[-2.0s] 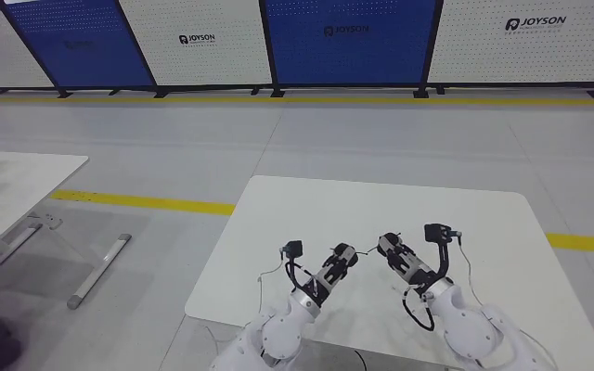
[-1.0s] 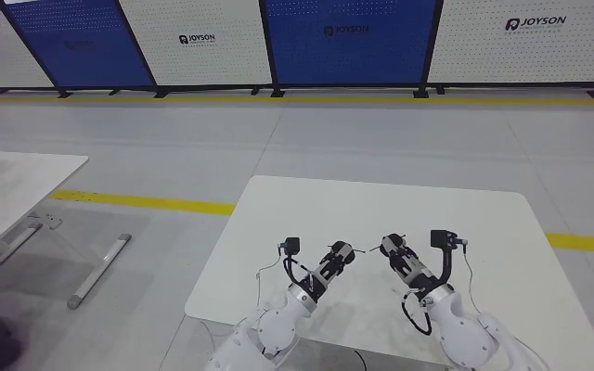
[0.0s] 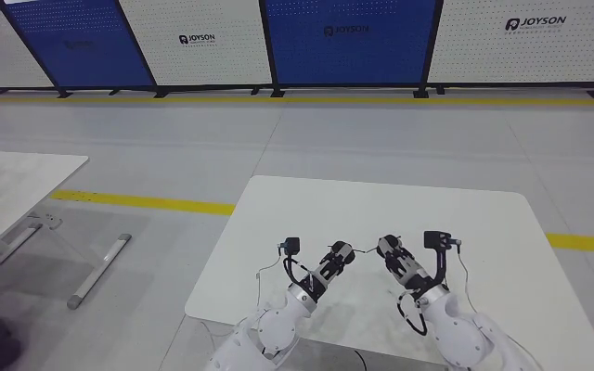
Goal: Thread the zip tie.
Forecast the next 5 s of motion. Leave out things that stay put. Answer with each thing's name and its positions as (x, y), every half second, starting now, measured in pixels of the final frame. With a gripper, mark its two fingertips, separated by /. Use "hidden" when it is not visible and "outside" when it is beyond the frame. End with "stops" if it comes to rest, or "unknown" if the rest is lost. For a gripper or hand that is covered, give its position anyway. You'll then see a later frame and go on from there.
black zip tie: (383, 244) (381, 244) (382, 244) (381, 244) (377, 245) (369, 248) (378, 245) (386, 244) stops
robot's right gripper: (377, 240)/(377, 240) (375, 240)/(375, 240) (375, 240)/(376, 240) (374, 239)/(374, 239) (370, 240)/(371, 240) (362, 244)/(362, 245) (371, 239)/(371, 239) (383, 239)/(383, 239) stops

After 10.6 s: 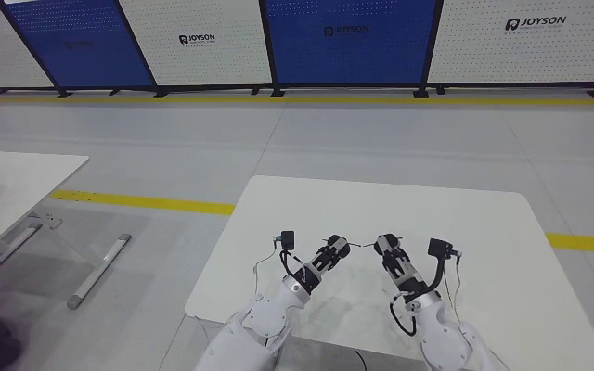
robot's right gripper: (376, 236)/(376, 236) (374, 236)/(374, 236) (373, 236)/(374, 236) (374, 235)/(374, 235) (373, 236)/(373, 236) (377, 237)/(377, 237) (374, 237)/(375, 237) (373, 236)/(373, 236) (374, 236)/(374, 236) (370, 236)/(370, 236) (361, 240)/(361, 240)

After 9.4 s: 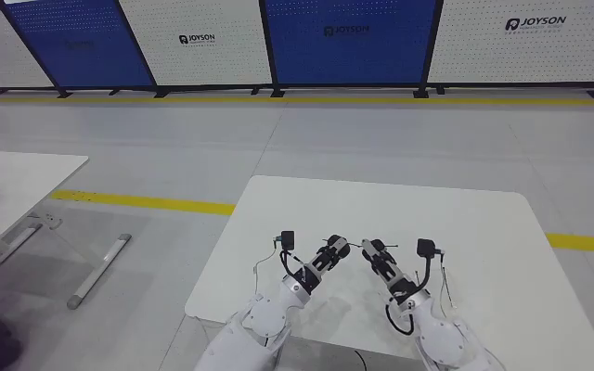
robot's right gripper: (360, 241)/(366, 244) (363, 242)/(363, 243) (353, 245)/(353, 245) (355, 242)/(355, 242) stops

